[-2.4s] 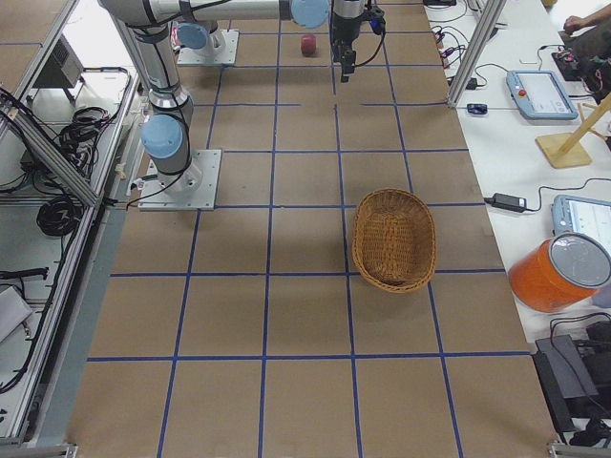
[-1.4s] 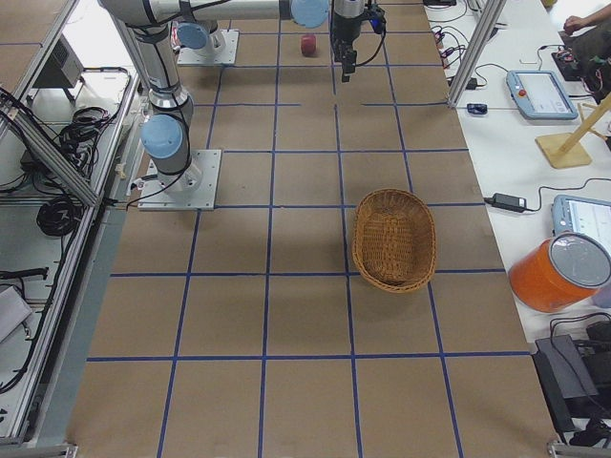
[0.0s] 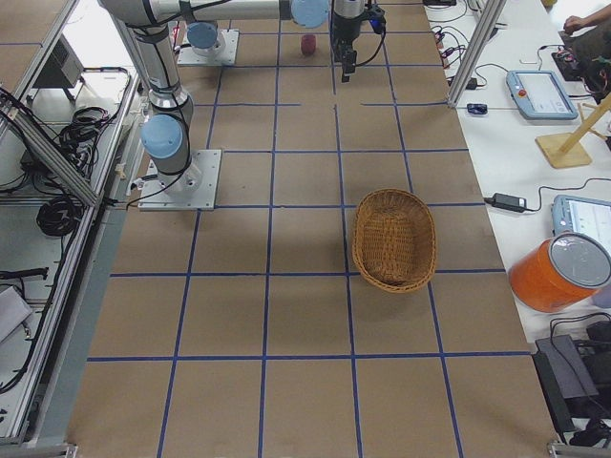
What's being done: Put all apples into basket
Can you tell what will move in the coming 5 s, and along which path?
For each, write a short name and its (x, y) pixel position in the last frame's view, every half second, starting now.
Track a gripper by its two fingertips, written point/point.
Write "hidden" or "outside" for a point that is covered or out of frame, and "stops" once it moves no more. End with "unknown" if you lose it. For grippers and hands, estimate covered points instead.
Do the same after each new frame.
red apple: (308, 44) (308, 44) (308, 44) (308, 44) (318, 40) (329, 48) (336, 79) (338, 90) (339, 95) stops
robot's left gripper: outside/(321, 3) (312, 21)/(310, 32) (307, 33)/(306, 44) (307, 38)/(306, 49) (314, 36)/(314, 45) (329, 41)/(334, 50) (333, 75)/(343, 82) (329, 90)/(341, 98) (332, 74)/(344, 84) (336, 31)/(344, 43) outside/(327, 12)
robot's right gripper: (338, 63)/(344, 81) (338, 63)/(344, 81) (338, 63)/(345, 81) (338, 63)/(345, 81) (338, 63)/(345, 82) (337, 65)/(343, 83) (337, 65)/(343, 83) (338, 64)/(344, 82) (338, 64)/(344, 82) (338, 65)/(344, 84) (351, 66)/(360, 82)

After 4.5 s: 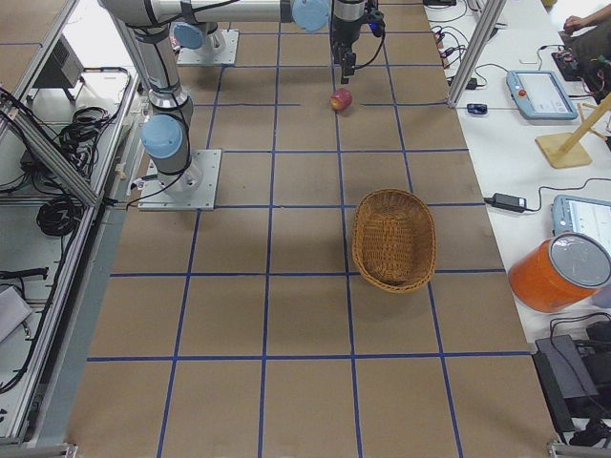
red apple: (341, 99) (341, 99) (340, 99) (339, 99) (340, 99) (344, 97) (348, 97) (362, 150) (377, 202) (390, 252) (390, 250)
green apple: hidden hidden hidden hidden (301, 13) (301, 13) (301, 14) (313, 29) (324, 43) (335, 58) (335, 72)
robot's left gripper: (336, 33)/(345, 45) (327, 1)/(328, 13) outside/(309, 1) outside/(299, 9) (303, 6)/(297, 15) (302, 11)/(296, 20) (302, 12)/(297, 20) (306, 9)/(303, 17) (322, 20)/(324, 30) (332, 58)/(340, 67) (333, 86)/(342, 95)
robot's right gripper: (338, 65)/(344, 83) (350, 67)/(359, 83) (347, 68)/(359, 80) (342, 84)/(358, 93) (336, 90)/(351, 99) (334, 94)/(349, 103) (345, 91)/(357, 99) (377, 124)/(384, 138) (389, 200)/(397, 218) (395, 243)/(403, 264) (395, 238)/(403, 264)

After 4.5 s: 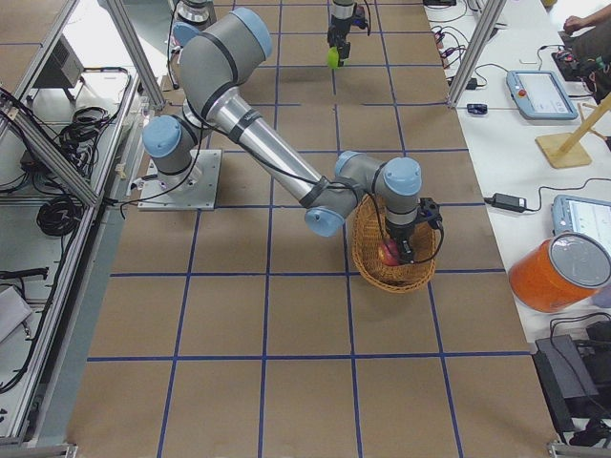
green apple: (335, 57) (335, 71) (336, 85) (336, 95) (336, 95) (336, 95) (337, 94) (341, 91) (344, 88) (355, 119) (371, 173)
robot's left gripper: (332, 56)/(340, 65) (333, 85)/(342, 95) (333, 82)/(343, 93) (344, 49)/(353, 59) (354, 11)/(358, 23) outside/(357, 9) (353, 0)/(354, 11) (352, 6)/(353, 17) stops
robot's right gripper: (395, 243)/(403, 263) (395, 238)/(403, 264) (405, 207)/(414, 231) (404, 161)/(415, 183) (386, 99)/(397, 118) (353, 71)/(358, 87) (338, 82)/(341, 98) (334, 92)/(336, 107) (344, 86)/(346, 100) (377, 119)/(378, 136) (388, 183)/(394, 202)

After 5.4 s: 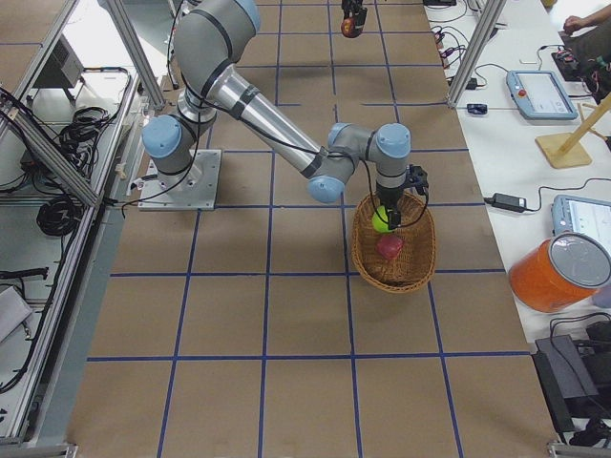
red apple: (390, 246) (385, 264) stops
dark red apple: (351, 28) (339, 73) (335, 88) (331, 100) (330, 100) (329, 99) (328, 98) (327, 97) (337, 103) (352, 113) (366, 140)
robot's left gripper: (346, 24)/(354, 33) (333, 68)/(345, 77) (325, 85)/(337, 94) (327, 80)/(340, 89) (329, 45)/(340, 54) outside/(324, 3) outside outside stops
robot's right gripper: (384, 205)/(391, 228) (392, 204)/(400, 228) (380, 197)/(385, 221) (372, 177)/(374, 202) (370, 133)/(375, 155) (343, 83)/(355, 100) (329, 74)/(343, 88) (320, 86)/(335, 98) (322, 93)/(336, 104) (338, 91)/(348, 105) (372, 139)/(380, 158)

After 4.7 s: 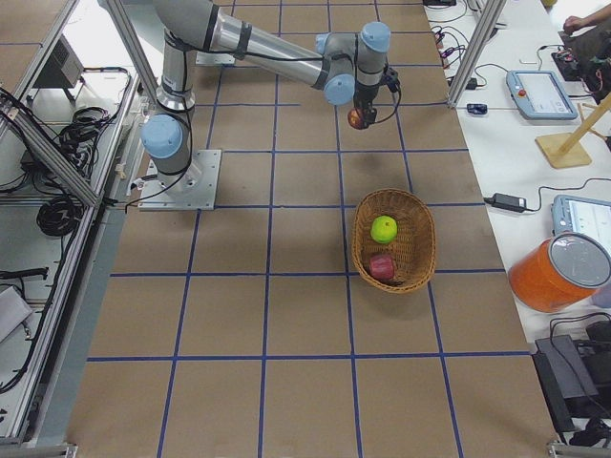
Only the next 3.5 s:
dark red apple: (359, 118) (373, 162) (386, 201) (384, 206) stops
robot's right gripper: (356, 109)/(364, 125) (380, 168)/(389, 187) (384, 192)/(394, 212) (387, 183)/(397, 206) (378, 101)/(384, 122) (344, 56)/(349, 74) (335, 73)/(338, 93) (339, 74)/(342, 94)

